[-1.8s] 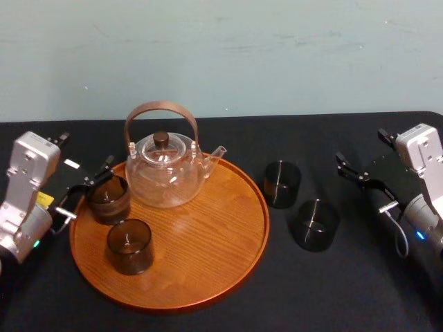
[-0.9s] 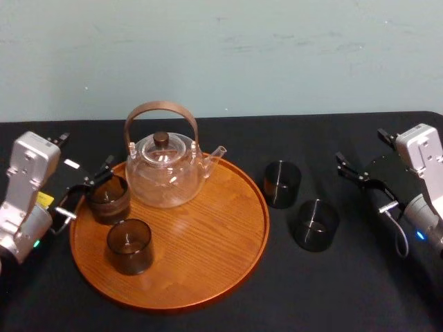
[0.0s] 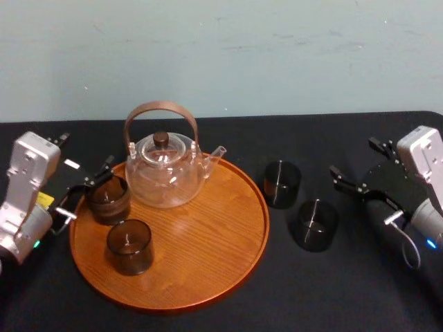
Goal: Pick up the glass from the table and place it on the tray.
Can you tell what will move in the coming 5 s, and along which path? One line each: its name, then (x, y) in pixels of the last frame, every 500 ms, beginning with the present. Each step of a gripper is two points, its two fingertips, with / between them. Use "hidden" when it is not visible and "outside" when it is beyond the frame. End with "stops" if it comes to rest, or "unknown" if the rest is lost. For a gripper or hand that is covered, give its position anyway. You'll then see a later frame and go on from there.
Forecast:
robot's right gripper: (334, 166)/(371, 141) (325, 182)/(362, 154) (311, 201)/(346, 171) (315, 217)/(350, 188) (313, 227)/(347, 199) (312, 232)/(345, 205) (309, 231)/(341, 205) (304, 228)/(335, 203) (300, 228)/(332, 203) stops

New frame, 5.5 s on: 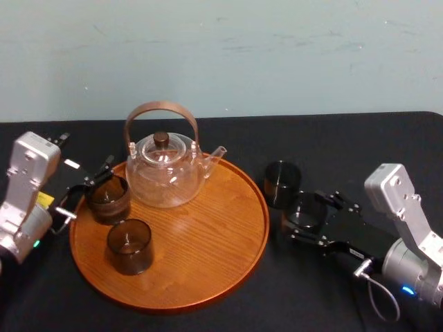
dark tinted glass: (305, 217) (270, 211) (235, 221) (211, 228) (198, 232) (193, 238) (190, 247) (191, 250) stops
robot's right gripper: (287, 221)/(316, 194) (254, 217)/(282, 186) (218, 228)/(244, 194) (194, 237)/(219, 202) (182, 239)/(207, 204) (177, 246)/(200, 211) (174, 255)/(197, 221) (175, 255)/(198, 221) (174, 257)/(199, 220) (178, 235)/(205, 196) (207, 208)/(238, 173)

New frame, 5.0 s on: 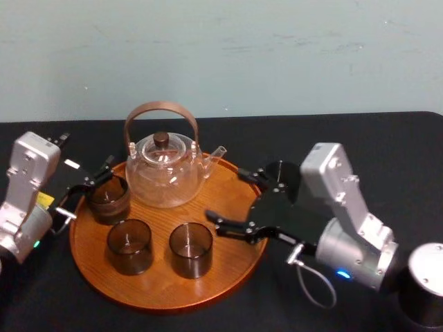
robot's right gripper: (207, 208)/(238, 173) (278, 198)/(312, 173) (313, 195)/(349, 176) (294, 188)/(327, 169) (275, 191)/(306, 171) (274, 191)/(305, 172) (276, 186)/(307, 167) (281, 183)/(312, 165) (280, 184)/(310, 166) (273, 183)/(302, 165) (267, 182)/(297, 165)

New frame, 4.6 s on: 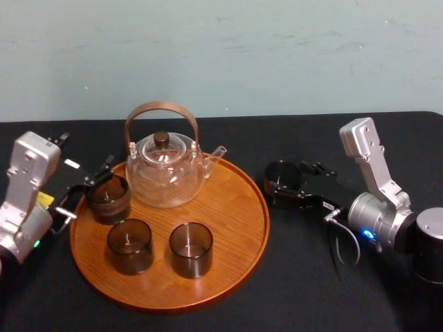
dark tinted glass: (282, 185) (282, 185) (282, 184) (282, 184) (282, 184) (277, 180) (264, 172) (248, 174) (239, 182) (234, 187) (232, 190)
robot's right gripper: (271, 182)/(301, 165) (267, 183)/(296, 166) (268, 182)/(295, 166) (269, 182)/(295, 166) (269, 181)/(295, 166) (270, 176)/(297, 158) (256, 168)/(283, 144) (234, 177)/(259, 152) (226, 185)/(250, 161) (221, 189)/(245, 165) (219, 193)/(242, 169)

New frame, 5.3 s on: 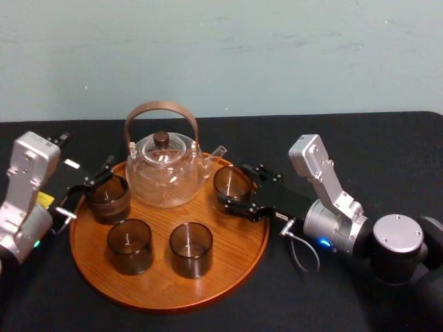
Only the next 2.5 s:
robot's right gripper: (219, 193)/(243, 169) (219, 194)/(245, 167) (223, 183)/(250, 156) (241, 155)/(271, 125) (287, 152)/(321, 125) (320, 166)/(357, 144)

